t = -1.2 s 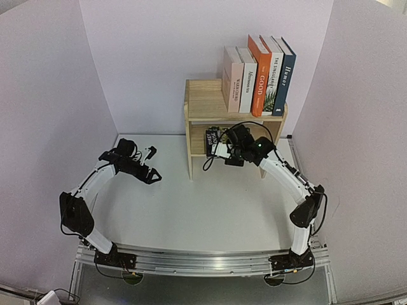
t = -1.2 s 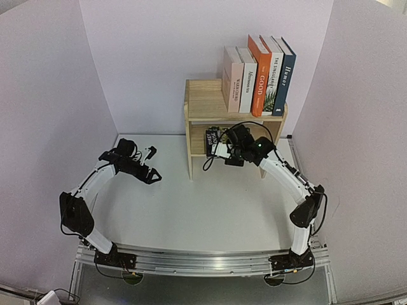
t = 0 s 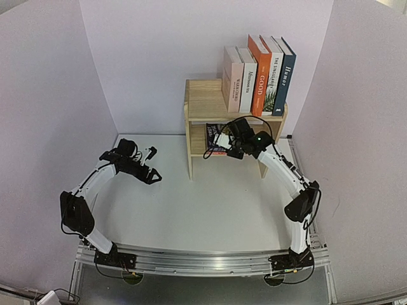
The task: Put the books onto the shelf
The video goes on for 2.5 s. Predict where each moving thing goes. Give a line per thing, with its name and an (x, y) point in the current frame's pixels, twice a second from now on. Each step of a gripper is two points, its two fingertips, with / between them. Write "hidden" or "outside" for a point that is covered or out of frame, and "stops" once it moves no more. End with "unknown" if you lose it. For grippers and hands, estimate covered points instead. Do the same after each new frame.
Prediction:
left gripper: (161, 180)/(162, 178) (161, 181)/(162, 179) (161, 182)/(162, 180) (161, 183)/(162, 181) (149, 180)/(150, 178) (130, 185)/(127, 182)
right gripper: (231, 148)/(232, 144) (228, 148)/(230, 143) (226, 147)/(229, 141) (226, 147)/(229, 142) (237, 163)/(240, 159) (267, 181)/(270, 178)

